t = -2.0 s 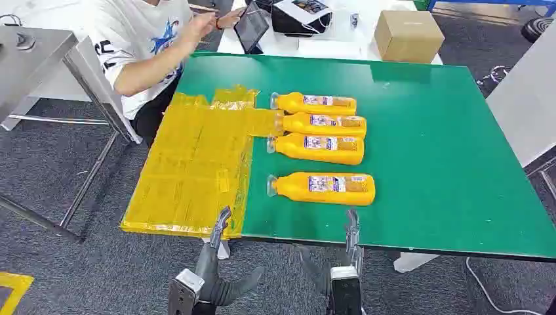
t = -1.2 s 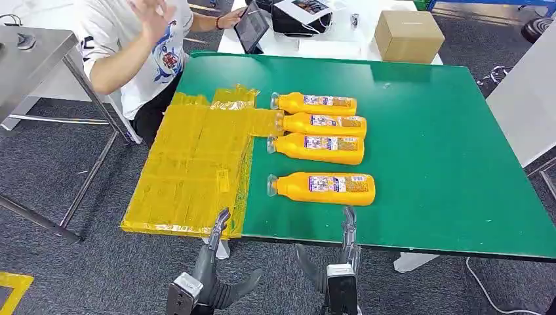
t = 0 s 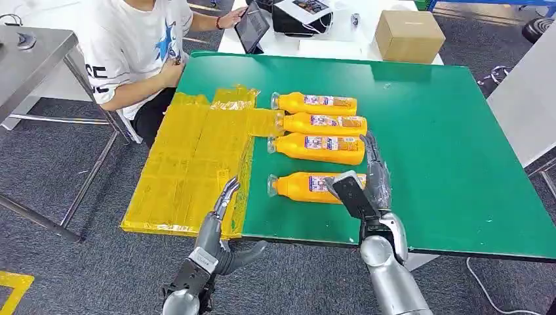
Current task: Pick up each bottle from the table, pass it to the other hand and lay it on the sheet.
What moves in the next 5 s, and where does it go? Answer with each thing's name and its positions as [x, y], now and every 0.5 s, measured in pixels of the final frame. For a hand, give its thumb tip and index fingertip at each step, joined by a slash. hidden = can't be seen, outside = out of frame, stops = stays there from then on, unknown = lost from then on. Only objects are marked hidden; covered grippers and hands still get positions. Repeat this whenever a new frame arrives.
orange detergent bottle: [323, 188] [323, 188] [323, 188] [323, 188] [323, 188] [324, 188] [328, 184] [319, 181] [322, 174] [372, 151] [348, 154]
left robot hand: [266, 243]/[236, 178] [267, 245]/[242, 179] [268, 251]/[245, 183] [268, 252]/[246, 185] [268, 252]/[248, 185] [269, 254]/[249, 187] [271, 254]/[251, 189] [272, 254]/[251, 189] [272, 253]/[250, 188] [270, 248]/[248, 181] [270, 245]/[250, 176]
right robot hand: [328, 180]/[363, 136] [327, 187]/[347, 144] [327, 190]/[336, 144] [322, 195]/[325, 150] [318, 198]/[321, 154] [336, 208]/[334, 163] [350, 215]/[345, 170] [338, 209]/[336, 169] [331, 201]/[340, 166] [346, 182]/[392, 155] [319, 193]/[372, 159]
human hand on the left: [174, 59]/[183, 61] [172, 111]/[181, 119] [170, 114]/[175, 125] [169, 116]/[172, 130] stops

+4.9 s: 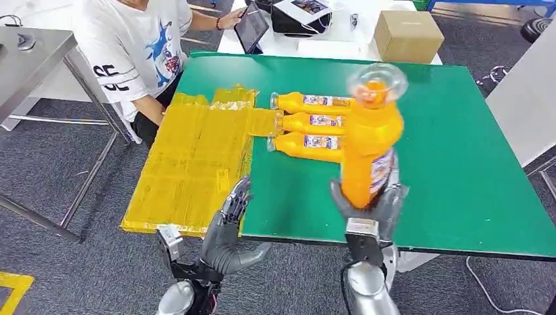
orange detergent bottle: [369, 144] [279, 187] [257, 204] [245, 215] [233, 226] [228, 231] [228, 231] [226, 232] [224, 232] [221, 226] [198, 194]
orange detergent bottle: [318, 148] [318, 148] [318, 148] [318, 148] [318, 148] [318, 148] [318, 148] [318, 148] [318, 148] [321, 154] [334, 185]
left robot hand: [270, 245]/[248, 177] [270, 246]/[250, 173] [265, 246]/[240, 177] [259, 246]/[239, 179] [254, 246]/[237, 180] [250, 246]/[237, 183] [248, 245]/[238, 185] [244, 244]/[240, 197] [242, 244]/[238, 207] [242, 239]/[235, 202] [225, 202]/[209, 173]
right robot hand: [334, 183]/[394, 152] [270, 229]/[301, 183] [259, 249]/[278, 196] [251, 256]/[266, 204] [244, 263]/[254, 211] [240, 266]/[248, 214] [238, 266]/[246, 213] [237, 266]/[244, 214] [236, 266]/[245, 213] [237, 266]/[253, 199] [256, 251]/[260, 178]
human hand on the left: [169, 114]/[172, 128] [169, 114]/[172, 128] [168, 115]/[172, 128] [168, 118]/[172, 130] [167, 121]/[172, 132] [161, 91]/[164, 96] [152, 39]/[151, 37] [127, 3]/[143, 1] [138, 19]/[163, 18] [241, 85]/[249, 95] [275, 146]/[276, 158]
human hand on the right: [240, 18]/[246, 9] [240, 18]/[246, 9] [239, 17]/[245, 8] [233, 12]/[239, 5] [228, 6]/[233, 1] [214, 4]/[221, 0] [196, 2]/[203, 0] [190, 3]/[198, 0] [188, 1]/[196, 0] outside outside

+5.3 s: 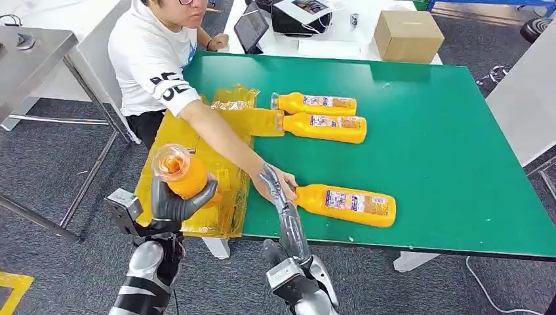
orange detergent bottle: [184, 175] [175, 158] [183, 178] [182, 193] [188, 194] [191, 194] [191, 194] [191, 195] [191, 195] [192, 157] [197, 110]
left robot hand: [215, 180]/[193, 155] [187, 180]/[192, 136] [189, 201]/[211, 167] [186, 211]/[207, 181] [190, 215]/[212, 177] [193, 218]/[216, 176] [193, 218]/[217, 177] [196, 223]/[214, 177] [204, 228]/[210, 176] [203, 204]/[189, 152] [199, 186]/[165, 136]
right robot hand: [268, 243]/[265, 165] [297, 228]/[306, 144] [303, 218]/[314, 136] [303, 218]/[309, 139] [298, 220]/[300, 144] [295, 222]/[294, 148] [293, 223]/[292, 150] [292, 224]/[291, 152] [289, 226]/[287, 155] [288, 225]/[285, 157] [300, 213]/[311, 155]
human hand on the left: [295, 183]/[293, 197] [292, 144]/[291, 164] [153, 26]/[169, 31] [144, 8]/[151, 6] [145, 4]/[153, 2] [137, 2]/[149, 0] [131, 10]/[152, 6] [144, 22]/[164, 13] [154, 65]/[160, 71] [166, 100]/[161, 118] [173, 97]/[166, 116]
human hand on the right: [222, 37]/[227, 43] [222, 37]/[227, 43] [196, 16]/[214, 11] [178, 1]/[186, 0] [186, 2]/[194, 0] [192, 3]/[200, 0] [185, 3]/[194, 0] [169, 3]/[176, 0] [194, 16]/[202, 20] [218, 31]/[225, 37] [222, 37]/[228, 42]

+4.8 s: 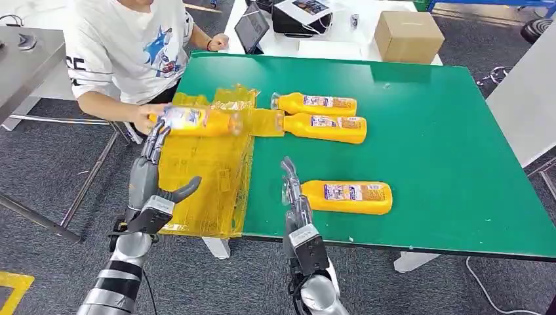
orange detergent bottle: [194, 121] [202, 93] stops
orange detergent bottle: [340, 197] [340, 197] [340, 197] [339, 194] [339, 191] [346, 195] [354, 200] [356, 200] [337, 187] [361, 142] [336, 145]
left robot hand: [199, 178]/[169, 128] [200, 197]/[160, 147] [211, 211]/[177, 158] [218, 210]/[187, 157] [225, 210]/[197, 157] [231, 209]/[203, 157] [236, 208]/[210, 157] [240, 209]/[215, 157] [239, 215]/[215, 160] [244, 216]/[217, 159] [250, 220]/[228, 160]
right robot hand: [289, 225]/[286, 159] [315, 195]/[347, 148] [347, 191]/[371, 143] [342, 200]/[355, 152] [337, 209]/[340, 161] [349, 212]/[345, 170] [361, 216]/[350, 179] [368, 217]/[353, 184] [355, 208]/[348, 174] [355, 169]/[386, 137] [327, 178]/[364, 142]
human hand on the left: [170, 106]/[162, 127] [177, 83]/[170, 98] [116, 2]/[130, 0] [142, 38]/[152, 41] [169, 74]/[174, 82] [168, 92]/[173, 100] [168, 109]/[171, 119] [167, 122]/[170, 133] [165, 116]/[169, 127] [168, 109]/[172, 121] [205, 111]/[209, 125]
human hand on the right: [222, 37]/[228, 42] [222, 37]/[228, 42] [222, 37]/[228, 42] [218, 31]/[225, 37] [215, 25]/[222, 32] outside outside outside outside outside outside

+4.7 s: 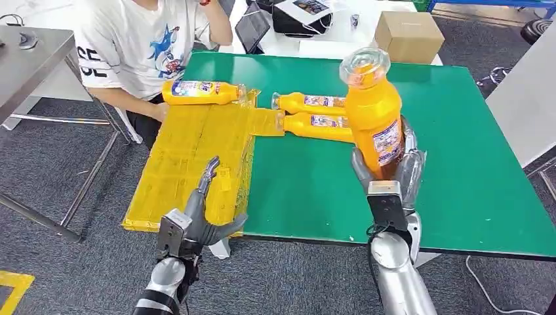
orange detergent bottle: [375, 120] [311, 162] [246, 204] [235, 218] [231, 219] [232, 219] [202, 183] [183, 164] [178, 167] [184, 187] [186, 188]
orange detergent bottle: [323, 127] [325, 131] [328, 135] [336, 204] [334, 199] stops
left robot hand: [246, 215]/[218, 158] [253, 223]/[234, 162] [260, 231]/[250, 165] [255, 235]/[247, 169] [251, 232]/[247, 194] [255, 234]/[252, 197] [227, 189]/[211, 158] [202, 178]/[199, 139] [190, 189]/[205, 148] [191, 208]/[214, 174] [193, 210]/[214, 175]
right robot hand: [356, 151]/[405, 120] [307, 197]/[336, 157] [258, 244]/[268, 194] [244, 255]/[257, 209] [241, 257]/[255, 211] [236, 258]/[252, 192] [250, 236]/[253, 176] [278, 222]/[284, 152] [308, 213]/[324, 133] [322, 213]/[346, 128] [317, 215]/[336, 132]
human hand on the left: [169, 106]/[174, 118] [229, 115]/[233, 129] [288, 124]/[293, 139] [292, 182]/[293, 203] [281, 137]/[282, 158] [134, 44]/[150, 59] [155, 120]/[157, 133] [157, 133]/[158, 145] stops
human hand on the right: outside outside [177, 5]/[184, 12] [195, 13]/[195, 28] [192, 8]/[192, 21] [185, 1]/[190, 0] outside outside outside outside outside

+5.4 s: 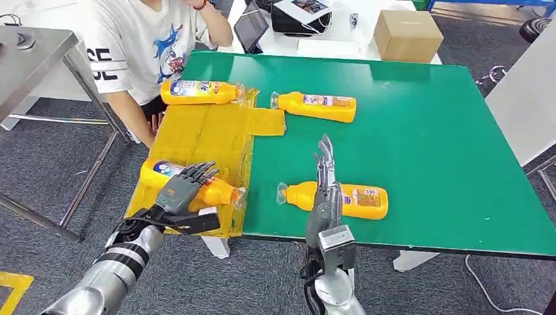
orange detergent bottle: [190, 184] [189, 187] [187, 192] [190, 191] [192, 160] [193, 129] [194, 111] stops
orange detergent bottle: [334, 199] [334, 199] [334, 199] [334, 199] [334, 199] [334, 199] [334, 198] [333, 198] [325, 195] [318, 192] [312, 190]
left robot hand: [195, 210]/[217, 170] [193, 211]/[215, 171] [207, 214]/[214, 174] [163, 164]/[146, 116] [181, 177]/[156, 129] [198, 190]/[167, 142] [210, 198]/[176, 150] [215, 199]/[183, 152] [220, 201]/[189, 152] [226, 202]/[196, 153] [230, 203]/[201, 153]
right robot hand: [311, 218]/[325, 136] [308, 218]/[321, 140] [308, 220]/[320, 144] [282, 197]/[307, 145] [299, 204]/[318, 154] [315, 212]/[329, 162] [327, 216]/[336, 167] [330, 215]/[337, 167] [329, 215]/[334, 172] [328, 215]/[332, 176] [327, 215]/[330, 180]
human hand on the left: [158, 137]/[158, 150] [158, 137]/[158, 150] [158, 137]/[158, 150] [135, 41]/[149, 52] [147, 62]/[153, 74] [158, 83]/[157, 95] [162, 110]/[156, 125] [157, 137]/[148, 160] [158, 136]/[150, 157] [159, 134]/[153, 154] [160, 133]/[155, 151]

